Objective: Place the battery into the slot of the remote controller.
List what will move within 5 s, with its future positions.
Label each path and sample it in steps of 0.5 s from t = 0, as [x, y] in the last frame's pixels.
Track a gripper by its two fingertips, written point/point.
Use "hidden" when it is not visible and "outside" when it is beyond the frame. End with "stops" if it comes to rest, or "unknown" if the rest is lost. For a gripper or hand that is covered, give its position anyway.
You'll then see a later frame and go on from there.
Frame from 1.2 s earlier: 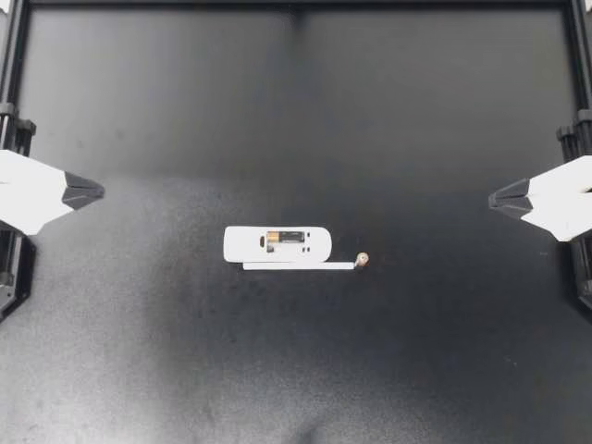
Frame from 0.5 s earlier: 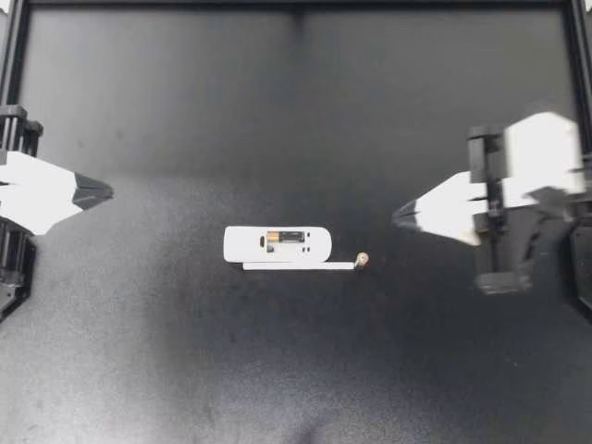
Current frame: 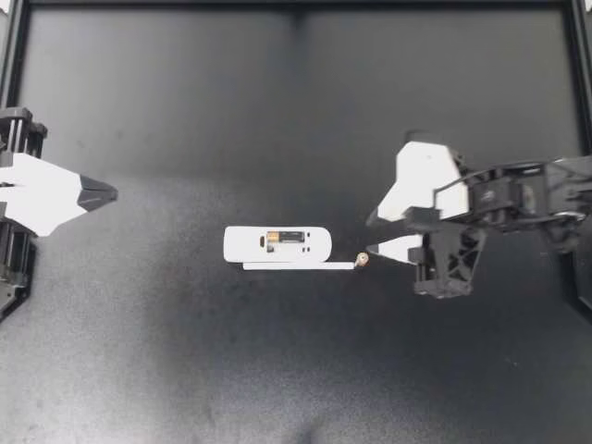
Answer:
black and copper battery: [362, 260] [362, 260] [362, 260] [360, 260] hidden hidden [304, 235] [302, 238] [297, 242] [292, 245] [290, 246]
left gripper: [117, 192]/[117, 197] [120, 196]/[120, 200] [121, 197]/[121, 202] [122, 198]/[122, 203] [138, 204]/[138, 209] [181, 218]/[181, 223] [223, 232]/[223, 237] [242, 239]/[242, 243] stops
right gripper: [366, 223]/[366, 248] [355, 243]/[356, 264] [353, 250]/[356, 269] [355, 258]/[357, 267] [352, 251]/[352, 261] [333, 241]/[334, 252] [315, 231]/[315, 244] [304, 230]/[305, 243] [300, 235]/[301, 246] [296, 238]/[296, 250] [291, 238]/[292, 252]

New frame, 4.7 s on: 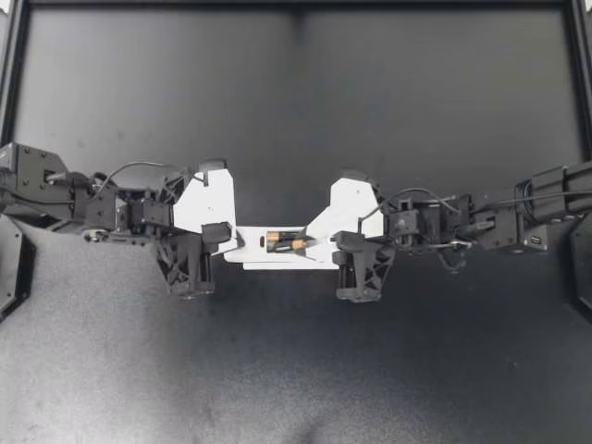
left gripper: [244, 241]/[244, 246] [244, 241]/[244, 246] [244, 241]/[244, 246] [244, 241]/[244, 246] [245, 241]/[245, 246] [246, 241]/[246, 246] [248, 241]/[248, 246] [256, 242]/[256, 246] [288, 244]/[288, 248] [288, 237]/[288, 241] [281, 228]/[281, 232]
right gripper: [294, 239]/[295, 251] [290, 237]/[290, 253] [300, 222]/[297, 238] [315, 227]/[313, 237] [314, 238]/[314, 243] [307, 242]/[307, 247] [307, 244]/[307, 248] [312, 245]/[312, 249] [330, 242]/[330, 247] [332, 234]/[332, 238] [330, 224]/[330, 228]

